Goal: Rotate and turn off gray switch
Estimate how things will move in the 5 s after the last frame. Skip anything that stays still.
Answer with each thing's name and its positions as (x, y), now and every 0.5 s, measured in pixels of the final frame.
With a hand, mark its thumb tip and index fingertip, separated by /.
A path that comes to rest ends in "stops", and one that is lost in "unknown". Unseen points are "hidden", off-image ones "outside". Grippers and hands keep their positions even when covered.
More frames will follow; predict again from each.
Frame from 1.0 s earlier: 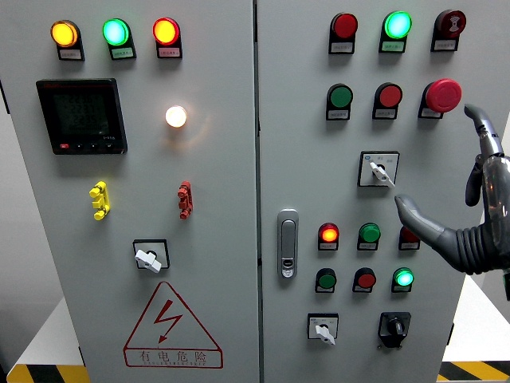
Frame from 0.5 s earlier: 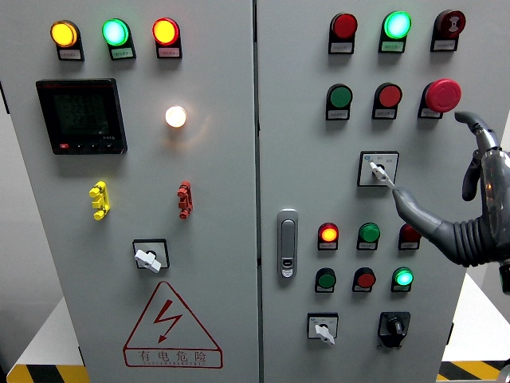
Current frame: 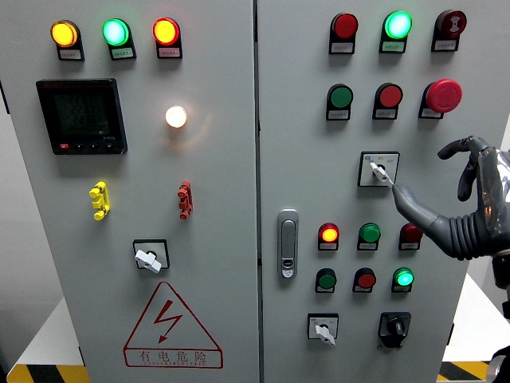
gray robot hand: (394, 187)/(440, 156) (386, 183)/(426, 170) (373, 183)/(413, 178) (361, 190)/(400, 181) (355, 188)/(393, 180) (353, 184)/(390, 178) (361, 175)/(390, 178) (367, 171)/(388, 179) (374, 168)/(388, 183) (375, 166)/(388, 180) (359, 176)/(388, 177)

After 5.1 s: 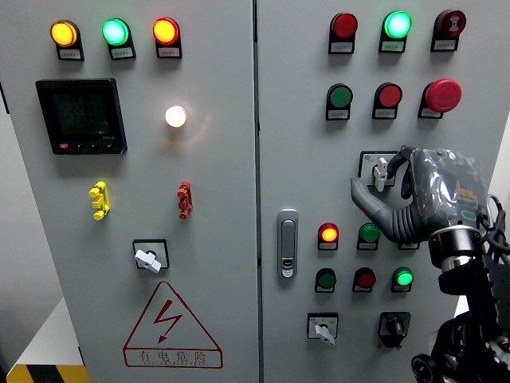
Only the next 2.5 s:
gray robot hand: (354, 180)/(388, 176) (351, 186)/(391, 176) (363, 196)/(407, 167) (377, 207)/(422, 156) (387, 218)/(442, 134) (399, 225)/(465, 125)

